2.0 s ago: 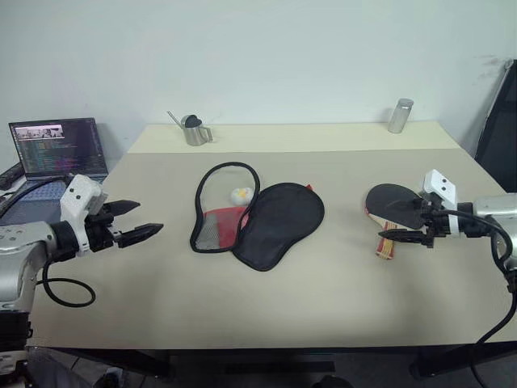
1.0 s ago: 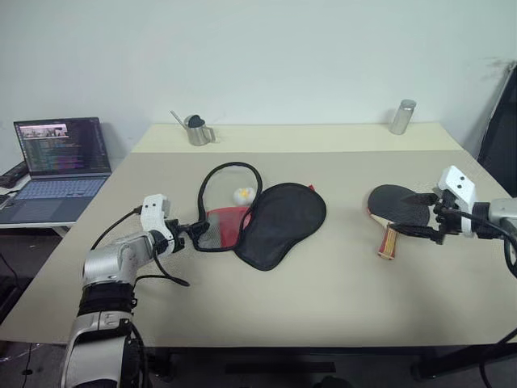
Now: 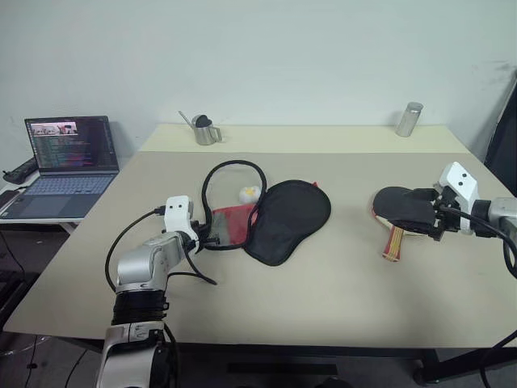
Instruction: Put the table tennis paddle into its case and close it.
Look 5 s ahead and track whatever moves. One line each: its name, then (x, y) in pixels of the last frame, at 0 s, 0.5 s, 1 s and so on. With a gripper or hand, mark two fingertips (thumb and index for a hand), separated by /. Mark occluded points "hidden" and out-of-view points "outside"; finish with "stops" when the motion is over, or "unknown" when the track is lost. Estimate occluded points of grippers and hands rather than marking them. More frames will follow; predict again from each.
black and red paddle case: (261, 213) (275, 180) (281, 187) (287, 189) (288, 195) (288, 203) (288, 209) (284, 209) (282, 209) (279, 209) (272, 209)
table tennis paddle: (402, 217) (404, 218) (404, 218) (406, 219) (406, 219) (406, 219) (406, 219) (405, 218) (402, 217) (400, 215) (393, 204)
white plush zipper charm: (250, 195) hidden (266, 188) (268, 190) (270, 190) (268, 191) (267, 191) (264, 191) (261, 190) (258, 190) (253, 191)
left gripper: (213, 228)/(218, 234) (245, 190)/(250, 196) (251, 203)/(258, 209) (253, 205)/(259, 213) (252, 210)/(257, 219) (250, 217)/(254, 223) (251, 217)/(258, 220) (204, 209)/(225, 220) (214, 205)/(231, 220) (227, 205)/(242, 221) (226, 204)/(240, 221)
right gripper: (403, 194)/(389, 221) (401, 190)/(386, 217) (406, 195)/(391, 222) (406, 200)/(390, 228) (406, 201)/(390, 229) (406, 202)/(390, 230) (404, 204)/(386, 231) (414, 203)/(391, 222) (409, 209)/(387, 222) (401, 223)/(381, 228) (391, 219)/(378, 222)

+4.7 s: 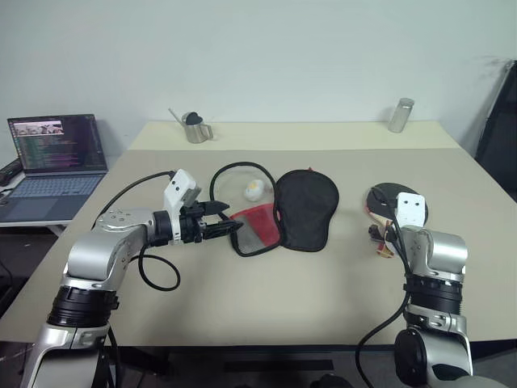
black and red paddle case: (275, 209) (271, 209) (265, 209) (260, 209) (256, 209) (256, 209) (256, 209) (256, 209) (252, 205) (247, 199) (256, 198)
table tennis paddle: (396, 213) (391, 198) (361, 187) (316, 180) (289, 180) (288, 189) (288, 193) (288, 197) (280, 201) (274, 202) (285, 203)
white plush zipper charm: (254, 190) (252, 191) (247, 192) (240, 192) (237, 192) (237, 192) (237, 192) (237, 192) (237, 191) (238, 189) (246, 189)
left gripper: (229, 206)/(244, 223) (224, 203)/(238, 220) (217, 204)/(232, 221) (210, 208)/(226, 225) (205, 211)/(223, 227) (206, 212)/(223, 229) (204, 215)/(222, 232) (202, 218)/(221, 235) (203, 212)/(221, 228) (190, 207)/(210, 218) (172, 212)/(193, 216)
right gripper: (393, 227)/(377, 230) (390, 214)/(378, 217) (366, 206)/(355, 208) (328, 201)/(317, 204) (305, 202)/(293, 205) (304, 211)/(292, 214) (302, 214)/(289, 217) (299, 218)/(286, 221) (287, 206)/(272, 214) (278, 196)/(269, 216) (300, 204)/(290, 229)

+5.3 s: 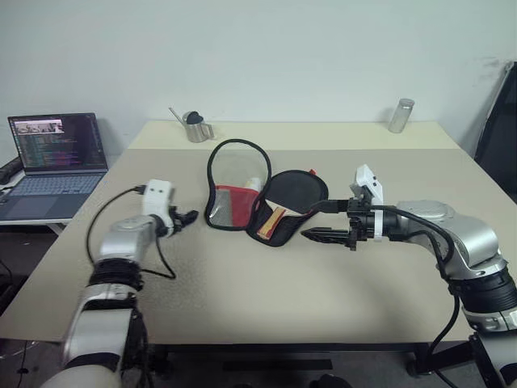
black and red paddle case: (263, 197) (299, 200) (301, 209) (297, 210) (294, 210) (291, 210) (293, 213) (297, 235) (300, 269) (300, 280) (300, 280)
table tennis paddle: (292, 202) (309, 202) (305, 203) (300, 203) (296, 204) (292, 205) (294, 207) (298, 228) (300, 262) (301, 271) (301, 271)
white plush zipper charm: (253, 188) (258, 188) hidden hidden hidden (243, 191) (246, 191) (253, 197) (259, 210) (261, 218) (263, 217)
left gripper: (179, 210)/(199, 213) (252, 164)/(272, 168) (284, 187)/(302, 200) (261, 193)/(278, 209) (241, 211)/(257, 231) (221, 228)/(237, 252) (222, 229)/(238, 252) (224, 230)/(240, 253) (227, 229)/(241, 254) (229, 229)/(243, 254) (220, 218)/(238, 239)
right gripper: (309, 207)/(301, 233) (325, 192)/(312, 221) (346, 191)/(331, 216) (331, 199)/(323, 221) (310, 209)/(309, 228) (288, 219)/(296, 235) (295, 225)/(298, 233) (305, 250)/(306, 257) (313, 289)/(315, 298) (317, 306)/(319, 313) (388, 276)/(376, 304)

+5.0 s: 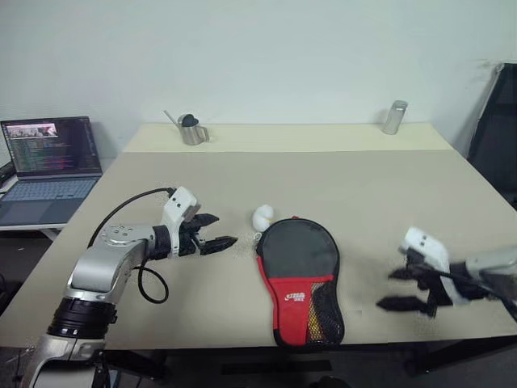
white VR controller: hidden hidden hidden hidden hidden hidden hidden (13, 178) (43, 179) (55, 213) (44, 261)
left gripper: (220, 218)/(238, 239) (232, 198)/(253, 213) (249, 205)/(270, 217) (261, 208)/(280, 217) (262, 214)/(276, 219) (260, 211)/(269, 217) (259, 206)/(266, 212) (277, 207)/(284, 214) (293, 208)/(299, 216) (313, 218)/(317, 225) (322, 231)/(326, 238)
right gripper: (388, 276)/(376, 304) (309, 221)/(292, 244) (291, 246)/(273, 268) (289, 248)/(271, 270) (289, 249)/(270, 271) (289, 251)/(270, 273) (289, 252)/(271, 274) (286, 259)/(268, 281) (278, 269)/(262, 291) (275, 274)/(258, 297) (275, 276)/(258, 301)
human hand: outside outside outside outside outside outside outside outside (53, 195)/(51, 161) (51, 240)/(89, 204) (27, 287)/(89, 246)

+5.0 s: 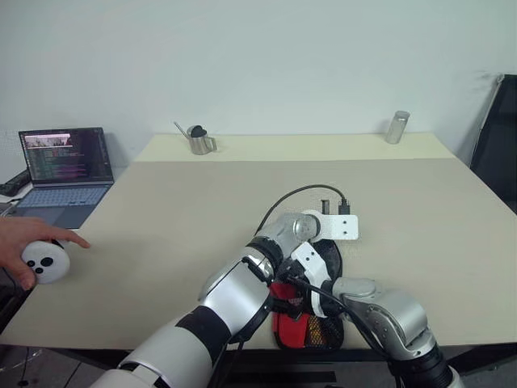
white plush zipper charm: hidden hidden (317, 221) (320, 221) (322, 217) (322, 217) (318, 217) (315, 217) (319, 219) (332, 224) (355, 232)
white VR controller: (44, 261) (2, 241) hidden hidden hidden hidden hidden hidden hidden hidden hidden
left gripper: (322, 231)/(326, 238) (316, 224)/(327, 240) (314, 177)/(324, 209) (271, 209)/(279, 238) (291, 231)/(303, 259) (298, 238)/(313, 262) (293, 235)/(311, 258) (290, 236)/(308, 258) (289, 235)/(308, 258) (292, 234)/(309, 257) (295, 231)/(312, 253)
right gripper: (275, 276)/(258, 301) (272, 276)/(255, 300) (271, 276)/(254, 300) (295, 266)/(281, 289) (327, 222)/(311, 245) (332, 177)/(317, 198) (324, 191)/(318, 216) (319, 201)/(316, 222) (322, 213)/(321, 224) (339, 218)/(337, 227) (364, 229)/(362, 237)
human hand: (27, 287)/(89, 246) (0, 249)/(38, 221) outside outside outside outside outside (2, 264)/(15, 232) (2, 264)/(15, 232) outside outside

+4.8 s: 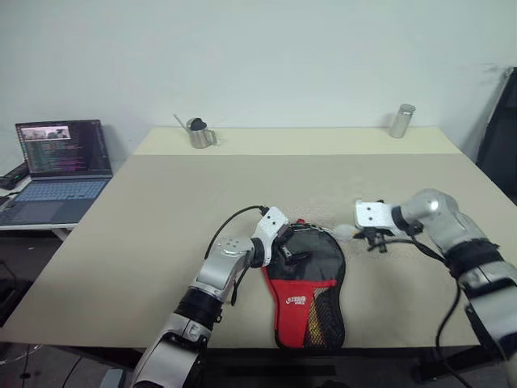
black and red paddle case: (306, 285) (308, 285) (303, 291) (299, 297) (295, 300) (291, 300) (291, 300) (287, 300) (286, 300) (288, 274) (284, 265)
table tennis paddle: (306, 276) (309, 277) (305, 284) (302, 291) (298, 293) (294, 293) (294, 293) (290, 293) (289, 293) (290, 267) (284, 259)
white plush zipper charm: (346, 232) (370, 232) (383, 280) (396, 328) (396, 325) (386, 289) (388, 289) (382, 287) (380, 286) (372, 282) (368, 281)
left gripper: (295, 232)/(312, 254) (294, 230)/(312, 251) (292, 229)/(310, 249) (290, 228)/(308, 248) (280, 219)/(297, 239) (264, 203)/(279, 226) (235, 221)/(246, 249) (238, 226)/(249, 254) (238, 226)/(249, 253) stops
right gripper: (355, 229)/(353, 237) (378, 229)/(376, 237) (393, 276)/(391, 285) (407, 322)/(406, 333) (408, 313)/(413, 335) (401, 266)/(414, 306) (358, 215)/(341, 238) (338, 253)/(321, 271) (330, 255)/(325, 259) (321, 225)/(315, 231) (309, 213)/(307, 221)

